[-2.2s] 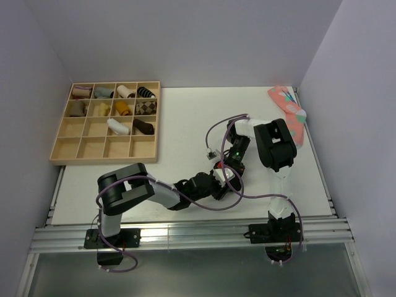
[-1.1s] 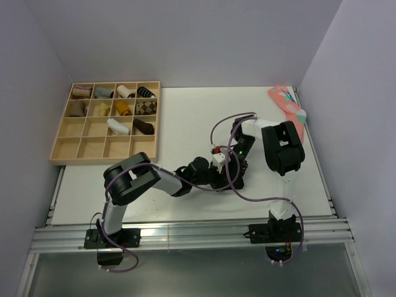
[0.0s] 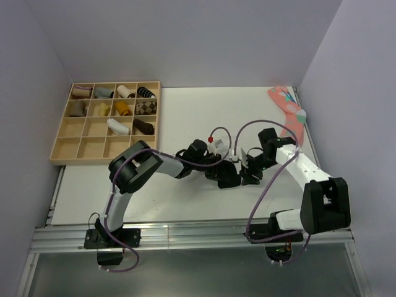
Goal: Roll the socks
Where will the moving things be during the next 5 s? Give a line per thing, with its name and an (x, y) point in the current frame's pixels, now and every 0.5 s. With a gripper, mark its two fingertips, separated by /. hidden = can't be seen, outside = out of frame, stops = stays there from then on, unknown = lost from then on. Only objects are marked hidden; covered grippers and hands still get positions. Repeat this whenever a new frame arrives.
robot's left gripper: (229, 181)/(230, 181) (227, 183)/(228, 182) (226, 183)/(227, 183) (225, 183)/(226, 183) (221, 183)/(222, 183) (207, 178)/(210, 177) (211, 178)/(216, 180) (220, 178)/(225, 183) (224, 183)/(228, 188) (227, 185)/(227, 185) (230, 184)/(230, 184)
robot's right gripper: (242, 184)/(241, 174) (236, 187)/(234, 177) (234, 189)/(232, 178) (231, 190)/(230, 182) (228, 187)/(227, 184) (231, 188)/(231, 185) (234, 190)/(234, 188) (233, 190)/(233, 188) (233, 190)/(233, 189) (233, 190)/(234, 188) (234, 174)/(236, 170)

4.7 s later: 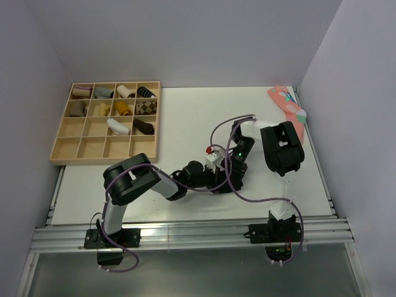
robot's left gripper: (229, 185)/(229, 185) (229, 182)/(229, 182) (228, 182)/(228, 182) (226, 183)/(226, 183) (226, 183)/(226, 183) (226, 183)/(226, 183) (226, 183)/(226, 183) (225, 183)/(225, 183) (220, 183)/(220, 183) (214, 182)/(217, 182) (216, 181)/(220, 184)
robot's right gripper: (234, 188)/(235, 185) (238, 170)/(240, 165) (241, 180)/(242, 169) (239, 191)/(237, 180) (237, 188)/(235, 176) (235, 189)/(233, 177) (234, 192)/(232, 181) (232, 188)/(231, 181) (229, 186)/(228, 183) (232, 188)/(232, 186) (235, 190)/(235, 189)

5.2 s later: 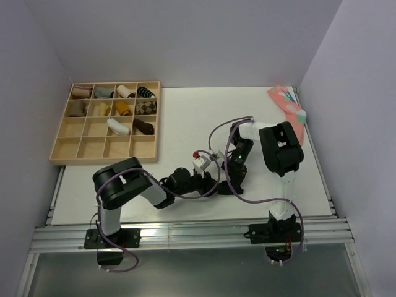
black sock: (230, 187) (231, 187) (232, 187) (234, 185) (236, 182) (237, 182) (237, 181) (237, 181) (236, 181) (235, 181) (232, 181)
robot's left gripper: (219, 183)/(222, 187) (225, 185)/(229, 191) (229, 186)/(230, 188) (232, 184)/(233, 185) (233, 181)/(234, 182) (232, 180)/(233, 181) (233, 180)/(234, 180) (233, 180)/(234, 180) (233, 179)/(234, 179) (232, 179)/(233, 179) (228, 178)/(229, 178)
robot's right gripper: (235, 190)/(236, 189) (236, 190)/(237, 189) (237, 190)/(238, 189) (238, 186)/(240, 181) (242, 172)/(244, 164) (248, 180)/(249, 170) (249, 186)/(248, 173) (246, 188)/(244, 175) (245, 188)/(243, 176) (244, 184)/(242, 176) (242, 183)/(241, 178)

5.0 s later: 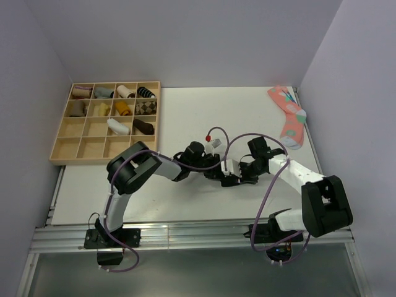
black sock: (231, 181) (230, 180) (231, 180) (231, 180) (231, 180) (231, 180) (232, 182) (233, 184) (233, 186) (231, 185) (207, 151)
robot's left gripper: (228, 178)/(229, 178) (218, 174)/(221, 175) (211, 177)/(215, 177) (223, 194)/(228, 192) (230, 189)/(234, 184) (230, 188)/(234, 180) (231, 186)/(235, 179) (233, 186)/(236, 179) (235, 186)/(237, 182) (229, 184)/(231, 180) (208, 153)/(210, 149)
robot's right gripper: (241, 183)/(241, 178) (241, 182)/(240, 178) (241, 182)/(241, 178) (241, 182)/(241, 178) (241, 182)/(241, 178) (242, 183)/(241, 179) (244, 186)/(243, 183) (244, 189)/(243, 186) (246, 192)/(245, 189) (245, 192)/(244, 182) (251, 168)/(253, 158)

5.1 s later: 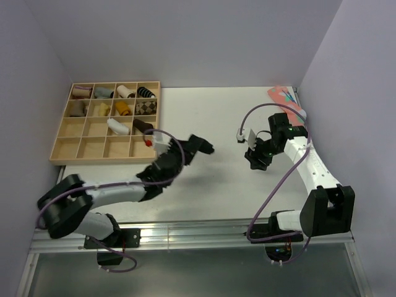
black sock: (204, 145) (133, 112) (103, 114) (96, 118) (97, 125) (97, 125) (97, 125) (98, 125) (98, 124) (98, 125) (97, 128)
robot's left gripper: (198, 143)/(200, 139) (114, 107)/(115, 103) (93, 118)/(94, 113) (93, 120)/(93, 116) (92, 126)/(93, 122) (93, 126)/(94, 122) (94, 128)/(95, 123) (94, 129)/(95, 125) (94, 131)/(95, 126) (94, 131)/(95, 126) (94, 134)/(96, 128)
robot's right gripper: (251, 168)/(253, 158) (249, 163)/(251, 155) (248, 167)/(250, 159) (248, 169)/(249, 161) (248, 170)/(249, 162) (248, 171)/(249, 163) (249, 171)/(250, 164) (250, 172)/(251, 165) (250, 175)/(251, 168) stops

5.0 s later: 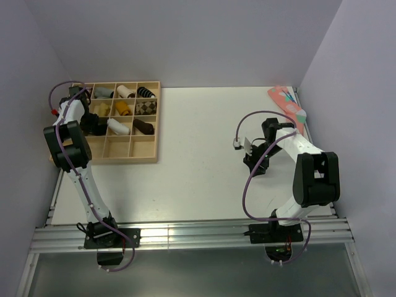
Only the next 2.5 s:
robot's left gripper: (94, 134)/(96, 128) (93, 137)/(98, 126) (89, 132)/(95, 118) (98, 104)/(109, 87) (173, 107)/(194, 102) (194, 124)/(215, 125)
robot's right gripper: (251, 176)/(252, 169) (251, 176)/(252, 169) (251, 175)/(252, 168) (249, 166)/(250, 158) (249, 143)/(261, 130) (250, 132)/(266, 119)

